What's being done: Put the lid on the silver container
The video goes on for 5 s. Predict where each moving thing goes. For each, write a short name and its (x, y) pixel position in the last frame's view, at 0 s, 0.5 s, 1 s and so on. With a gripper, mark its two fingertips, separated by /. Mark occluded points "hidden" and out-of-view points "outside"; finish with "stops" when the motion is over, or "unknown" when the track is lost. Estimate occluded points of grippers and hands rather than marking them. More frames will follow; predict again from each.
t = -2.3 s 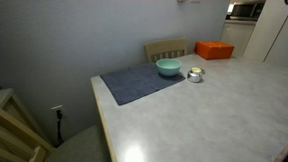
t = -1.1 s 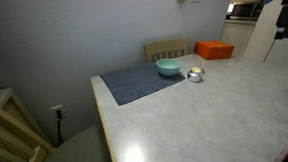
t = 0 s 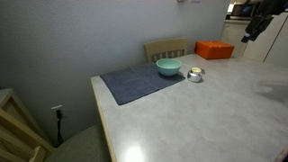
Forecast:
gripper: (251, 40)/(244, 42) (232, 44)/(223, 47) (217, 47)/(208, 49) (211, 60)/(203, 63) (207, 62)/(199, 65) (205, 64)/(196, 66) (203, 66)/(193, 68) (203, 68)/(193, 70) (205, 69)/(193, 71) (208, 70)/(196, 72) (208, 71)/(196, 73)

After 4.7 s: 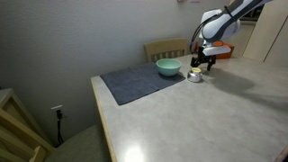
silver lid: (200, 72) (200, 72) (200, 71) (201, 65) (208, 59) (211, 60) (209, 64) (203, 68) (197, 69) stops
gripper: (208, 71)/(196, 73) (207, 71)/(196, 73) (205, 72)/(196, 73) (205, 66)/(197, 68) (213, 58)/(204, 60) (218, 58)/(210, 61) (216, 63)/(209, 68) (207, 66)/(201, 71) (201, 65)/(197, 70) (201, 68)/(197, 73) (201, 68)/(197, 73)

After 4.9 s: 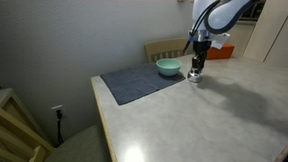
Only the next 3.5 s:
gripper: (201, 68)/(197, 73) (202, 67)/(198, 72) (205, 71)/(202, 75) (204, 72)/(201, 76) (202, 70)/(199, 74) (202, 70)/(198, 74) (202, 66)/(197, 72) (202, 59)/(198, 65)

